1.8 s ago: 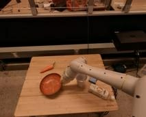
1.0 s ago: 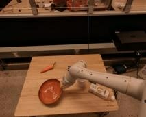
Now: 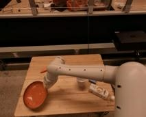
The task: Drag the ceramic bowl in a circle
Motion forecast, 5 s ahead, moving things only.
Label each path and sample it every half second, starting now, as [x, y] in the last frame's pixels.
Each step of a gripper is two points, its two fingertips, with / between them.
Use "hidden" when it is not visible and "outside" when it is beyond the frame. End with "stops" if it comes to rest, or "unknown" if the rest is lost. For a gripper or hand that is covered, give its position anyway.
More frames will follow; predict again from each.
orange ceramic bowl: [36, 95] [38, 94] [40, 93] [42, 92] [44, 92] [46, 91] [49, 90] [49, 89] [49, 89] stops
robot's right gripper: [46, 87]/[46, 87] [47, 82]/[46, 82] [52, 81]/[51, 81] [56, 85]/[55, 85] [61, 85]/[61, 85] [65, 84]/[64, 84] [60, 87]/[59, 87] [59, 88]/[58, 87] [56, 89]/[55, 89] [58, 85]/[57, 85] [58, 88]/[57, 88]

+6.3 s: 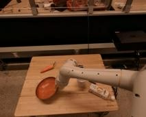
orange ceramic bowl: [47, 88] [45, 88] [43, 88] [42, 88] [40, 87] [41, 88] [41, 88] [42, 88] [43, 88] [43, 88] [44, 88]
robot's right gripper: [57, 88]/[57, 87] [51, 90]/[50, 90] [46, 90]/[45, 90] [47, 85]/[46, 85] [52, 87]/[51, 87] [55, 89]/[54, 89] [58, 86]/[57, 86] [56, 88]/[55, 88] [59, 88]/[58, 88] [55, 92]/[54, 91] [56, 89]/[55, 89]

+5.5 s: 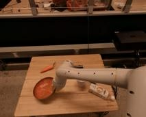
orange ceramic bowl: [44, 88] [40, 94] [34, 100] [29, 98] [32, 95] [37, 95] [42, 94] [38, 97] [29, 100] [31, 92] [40, 86]
robot's right gripper: [54, 90]/[54, 89] [52, 95]/[51, 95] [45, 99]/[44, 99] [40, 96]/[39, 96] [41, 88]/[40, 87] [50, 86]/[49, 85] [56, 91]/[55, 91] [52, 102]/[51, 101] [40, 100]/[39, 100] [41, 90]/[40, 89] [51, 86]/[50, 85]

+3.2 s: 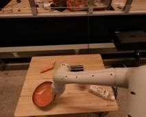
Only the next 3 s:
orange ceramic bowl: [44, 94] [35, 98] [27, 99] [34, 88] [45, 86] [42, 94] [35, 104]
robot's right gripper: [55, 96]/[54, 96] [47, 103]/[46, 103] [38, 96]/[37, 96] [44, 86]/[43, 86] [56, 87]/[55, 86] [58, 99]/[58, 98] [46, 104]/[45, 104]

